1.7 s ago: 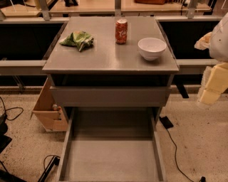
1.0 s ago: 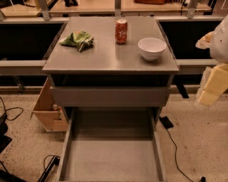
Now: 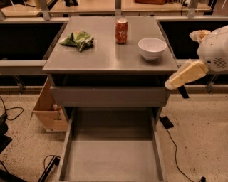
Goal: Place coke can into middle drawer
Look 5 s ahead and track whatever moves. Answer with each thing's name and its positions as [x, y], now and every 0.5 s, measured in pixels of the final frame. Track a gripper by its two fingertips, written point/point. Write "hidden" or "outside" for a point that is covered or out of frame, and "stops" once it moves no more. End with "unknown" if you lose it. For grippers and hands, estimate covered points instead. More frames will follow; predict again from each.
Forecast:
robot gripper: [167, 85]/[191, 36] [162, 77]/[189, 31] [156, 68]/[188, 26] [151, 56]/[184, 19] [147, 39]/[177, 11] [140, 22]/[169, 2] [135, 17]/[163, 0] [129, 17]/[156, 1] [115, 20]/[140, 3] [114, 23]/[135, 9] [112, 27]/[129, 15]

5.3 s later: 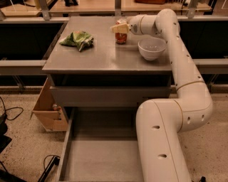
red coke can: [121, 31] [121, 31] [120, 31] [120, 28] [122, 17] [128, 9] [139, 0] [145, 4] [134, 41] [125, 58] [121, 67]
robot gripper: [111, 29]/[125, 18] [113, 29]/[118, 22] [112, 28]/[116, 22] [112, 25]/[116, 18] [112, 15]/[118, 7] [118, 4]/[123, 2] [128, 0]/[134, 0] [134, 0]/[140, 0] [123, 38]/[130, 27] [115, 57]/[122, 44] [111, 68]/[118, 54]

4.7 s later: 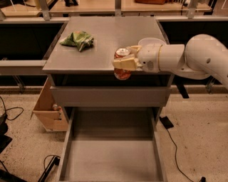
red coke can: [123, 63] [120, 69] [117, 76] [114, 85] [111, 100] [109, 116] [108, 124] [109, 129] [111, 136] [113, 141] [113, 142]
robot gripper: [113, 63]/[119, 50] [110, 70]/[117, 56] [107, 77]/[114, 62] [104, 86]/[112, 72] [102, 102]/[110, 88] [101, 118]/[108, 105] [101, 126]/[108, 113] [102, 132]/[109, 118] [105, 139]/[110, 126] [107, 144]/[112, 131] [107, 145]/[112, 132]

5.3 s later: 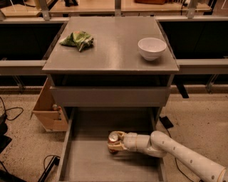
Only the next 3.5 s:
robot gripper: [108, 146]/[112, 133] [108, 148]/[111, 133] [108, 153]/[113, 129] [108, 156]/[116, 124] [109, 154]/[116, 120] [110, 152]/[116, 115] [113, 149]/[120, 109] [113, 149]/[123, 105]

